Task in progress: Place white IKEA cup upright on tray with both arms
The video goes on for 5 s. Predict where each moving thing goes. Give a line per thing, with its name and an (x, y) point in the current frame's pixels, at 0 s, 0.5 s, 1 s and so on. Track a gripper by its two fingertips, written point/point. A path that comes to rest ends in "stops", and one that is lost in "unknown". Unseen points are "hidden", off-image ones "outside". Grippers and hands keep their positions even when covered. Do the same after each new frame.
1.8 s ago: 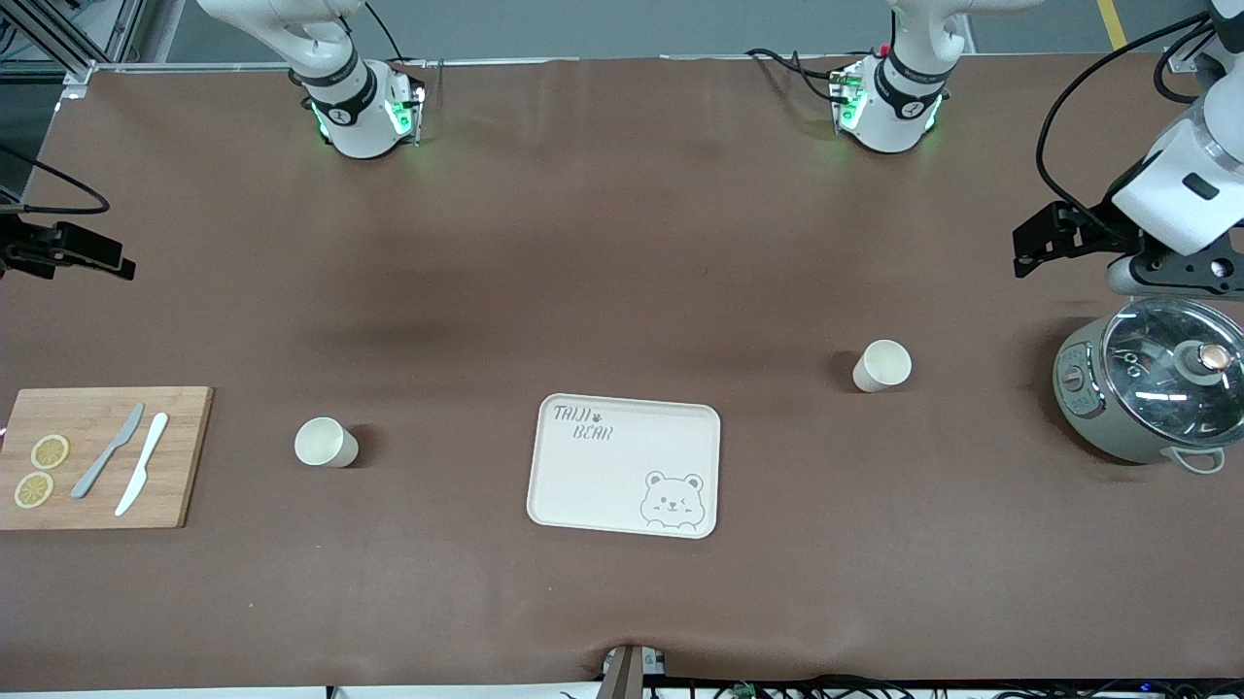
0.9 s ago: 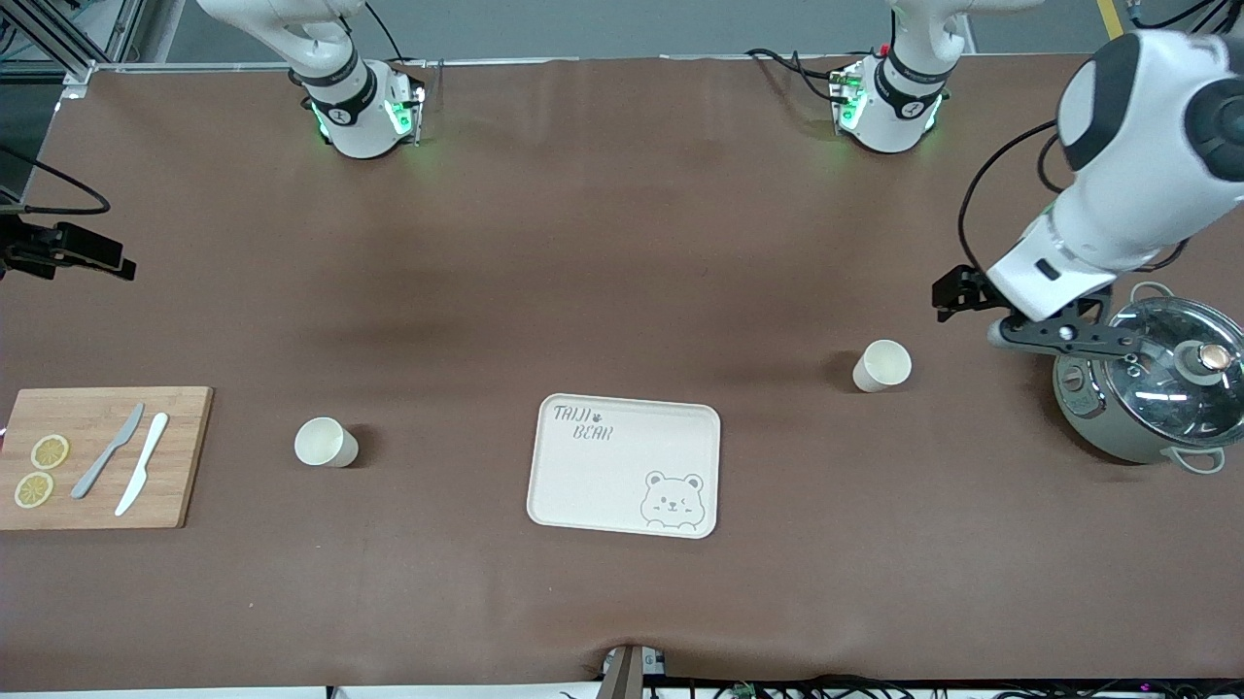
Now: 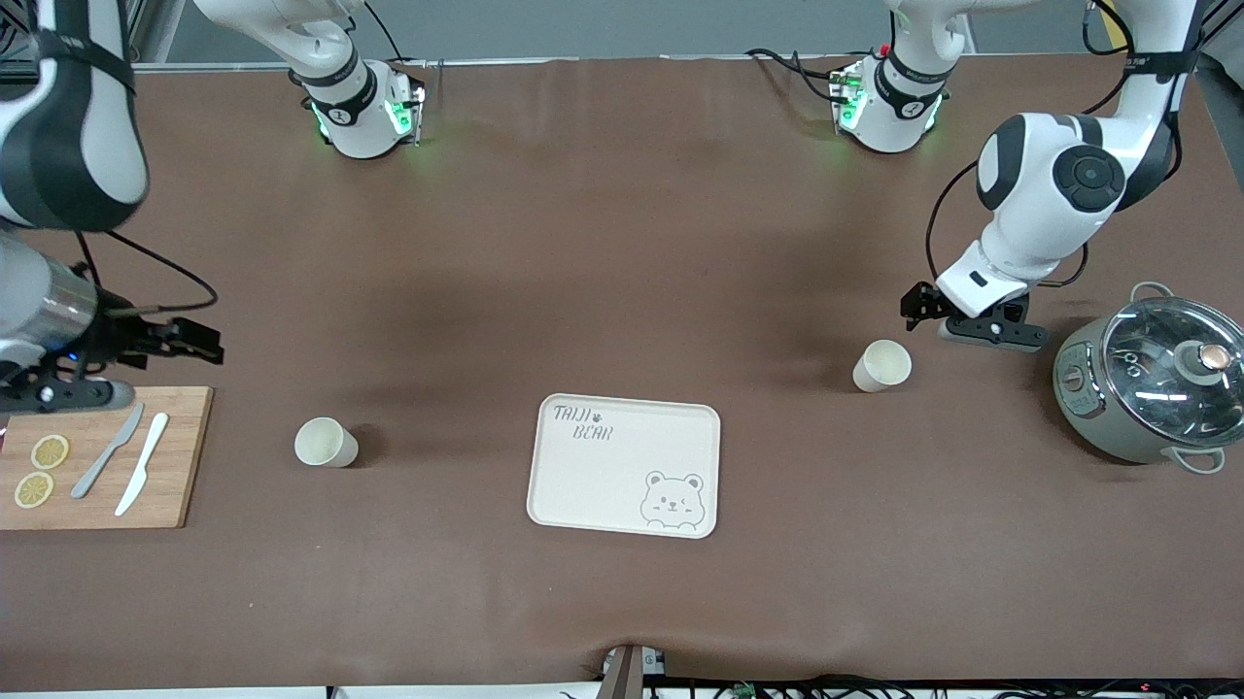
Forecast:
white cup: (881, 365) (881, 365) (881, 365) (881, 367) (881, 369) (882, 385) (826, 401) (754, 413) (703, 426) (684, 430) (681, 431)
robot's left gripper: (910, 327)/(968, 335) (894, 349)/(948, 358) (884, 363)/(936, 373) (878, 368)/(929, 379) (890, 380)/(913, 384) (903, 395)/(905, 396) (857, 410)/(860, 411) (756, 421)/(758, 421) (717, 430)/(719, 430) (701, 433)/(704, 433) (697, 435)/(700, 434)
robot's right gripper: (150, 363)/(220, 358) (214, 411)/(275, 407) (236, 437)/(295, 430) (250, 449)/(306, 440) (257, 459)/(312, 444) (276, 458)/(329, 442) (280, 458)/(332, 442) (292, 458)/(328, 447) (310, 454)/(316, 452) stops

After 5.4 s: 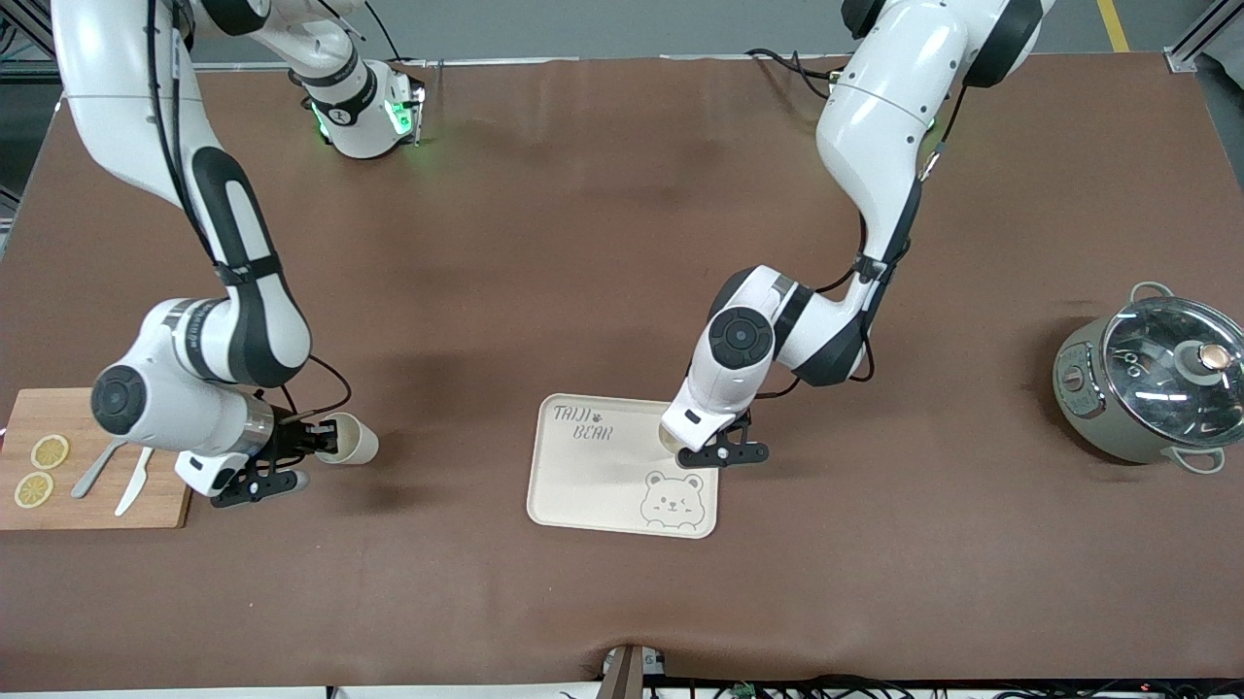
white cup: (348, 439) (434, 432) (506, 432) (557, 436) (579, 441) (583, 447) (583, 450) (578, 452) stops
robot's left gripper: (698, 434)/(700, 434) (692, 436)/(710, 435) (680, 429)/(734, 424) (722, 415)/(783, 410) (847, 427)/(915, 430) (968, 418)/(1043, 426) (999, 383)/(1076, 386) (1006, 317)/(1090, 322) (1017, 294)/(1103, 306) (1014, 272)/(1100, 284) (997, 262)/(1082, 275)
robot's right gripper: (331, 448)/(334, 448) (397, 439)/(399, 440) (495, 422)/(497, 423) (549, 431)/(551, 432) (566, 439)/(568, 440) (566, 442)/(568, 444) (567, 442)/(569, 444) (559, 439)/(574, 448) (537, 437)/(579, 465) (508, 418)/(556, 447) (447, 351)/(505, 381)

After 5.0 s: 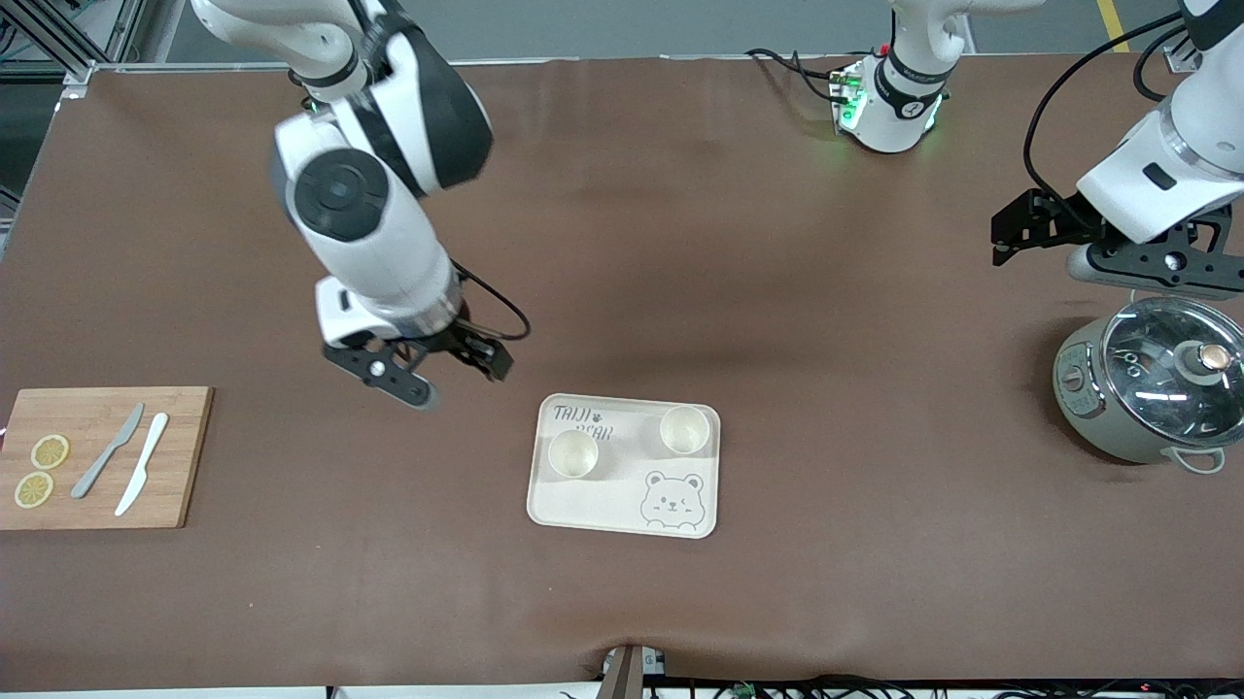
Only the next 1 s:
robot's right gripper: (437, 344)/(496, 373) (255, 237)/(326, 259) (40, 244)/(116, 248)

